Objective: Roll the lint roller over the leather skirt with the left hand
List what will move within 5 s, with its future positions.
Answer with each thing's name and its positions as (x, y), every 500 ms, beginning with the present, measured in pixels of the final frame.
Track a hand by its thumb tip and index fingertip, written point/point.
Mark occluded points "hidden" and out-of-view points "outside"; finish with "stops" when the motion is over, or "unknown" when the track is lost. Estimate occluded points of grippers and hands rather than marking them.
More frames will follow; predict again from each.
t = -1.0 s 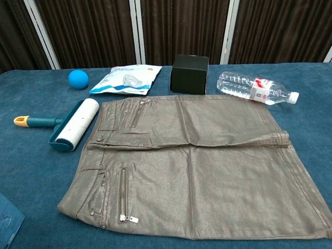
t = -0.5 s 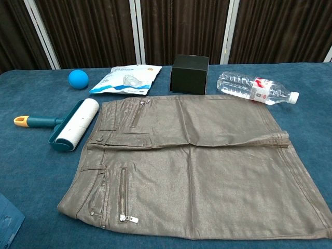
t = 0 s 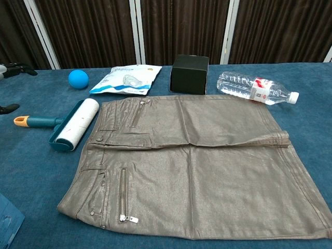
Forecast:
teal lint roller with white roll: (65, 124) (65, 124) (66, 124) (67, 124) (68, 120) (79, 106) (104, 116) (134, 126) (171, 140) (180, 148) (132, 127)
five-fingered robot hand: (19, 106)/(36, 74) (46, 123)/(61, 102) (49, 127)/(63, 109) (53, 127)/(61, 117) (53, 123)/(61, 114) (62, 104)/(73, 95) (86, 110)/(96, 102) (115, 118)/(125, 110) (151, 132)/(162, 124) (159, 140)/(171, 132) (114, 119)/(125, 112)

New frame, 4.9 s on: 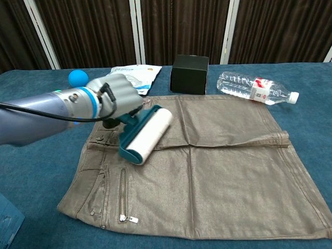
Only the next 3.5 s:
teal lint roller with white roll: (139, 130) (108, 118) (130, 126) (171, 142) (174, 143) (128, 122) (88, 113) (69, 110)
five-fingered robot hand: (120, 121)/(130, 115) (90, 111)/(102, 104) (112, 118)/(123, 111) (150, 135)/(161, 129) (152, 137)/(164, 129) (108, 115)/(120, 108) (68, 108)/(79, 101) (48, 107)/(59, 99)

